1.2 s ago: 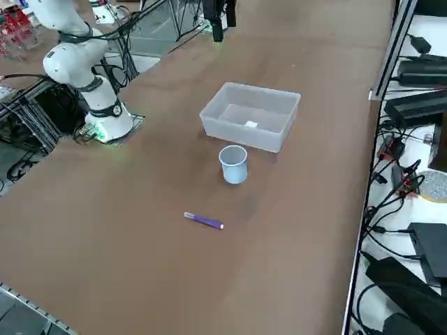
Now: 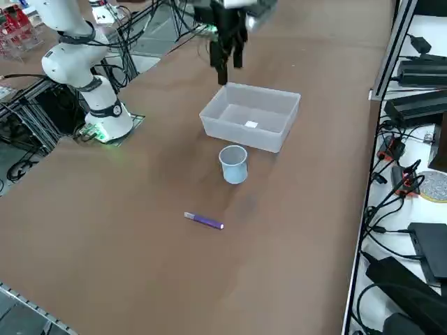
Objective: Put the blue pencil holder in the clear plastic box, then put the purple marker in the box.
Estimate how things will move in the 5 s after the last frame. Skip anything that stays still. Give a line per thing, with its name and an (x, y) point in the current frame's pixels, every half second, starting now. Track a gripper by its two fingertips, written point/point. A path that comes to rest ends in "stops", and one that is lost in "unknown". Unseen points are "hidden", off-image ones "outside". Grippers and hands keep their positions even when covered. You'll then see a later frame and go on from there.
light blue pencil holder: (233, 165) (233, 165) (233, 165) (233, 165) (234, 164) (235, 164) (234, 156) (233, 142) (240, 120) (248, 98) (253, 91)
gripper: (222, 83)/(237, 67) (230, 122)/(245, 105) (228, 147)/(242, 131) (223, 161)/(234, 146) (225, 170)/(234, 156) (227, 172)/(231, 164) (228, 165)/(229, 164) (226, 141)/(227, 140) (240, 105)/(240, 104) (247, 89)/(248, 88) (248, 93)/(249, 92)

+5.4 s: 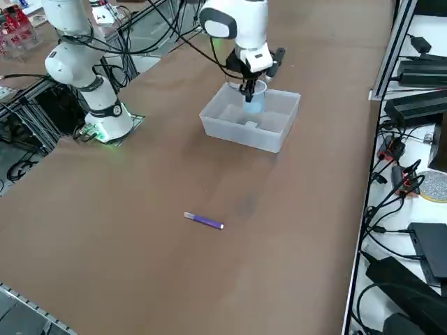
gripper: (250, 99)/(250, 98) (251, 101)/(251, 100) (250, 104)/(251, 103) (251, 106)/(251, 105) (251, 107)/(252, 106) (249, 110)/(254, 102) (249, 106)/(259, 90) (238, 101)/(252, 83) (214, 144)/(229, 123) (203, 198)/(217, 176) (200, 221)/(213, 201)

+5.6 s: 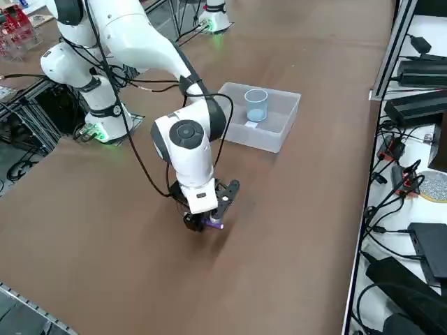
purple marker: (204, 221) (204, 221) (204, 221) (205, 221) (215, 197) (233, 149) (251, 100) (244, 107) (238, 114) (231, 120) hidden
gripper: (199, 230)/(211, 211) (201, 230)/(211, 216) (205, 228)/(209, 220) (206, 226)/(208, 222) (215, 213)/(217, 209) (236, 152)/(238, 148) (252, 104)/(254, 101) (250, 96)/(252, 94) (241, 111)/(242, 109) (234, 124)/(236, 122) (235, 129)/(237, 126)

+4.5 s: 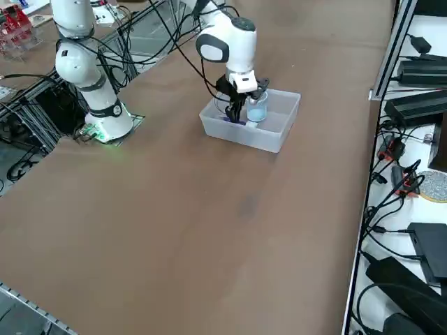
gripper: (234, 124)/(236, 122) (235, 129)/(237, 126) (238, 130)/(239, 128) (238, 131)/(240, 129) (239, 133)/(245, 124) (242, 129)/(248, 119) (244, 108)/(255, 94) (246, 84)/(259, 69) (241, 58)/(254, 44) (227, 46)/(241, 32) (217, 39)/(232, 24)

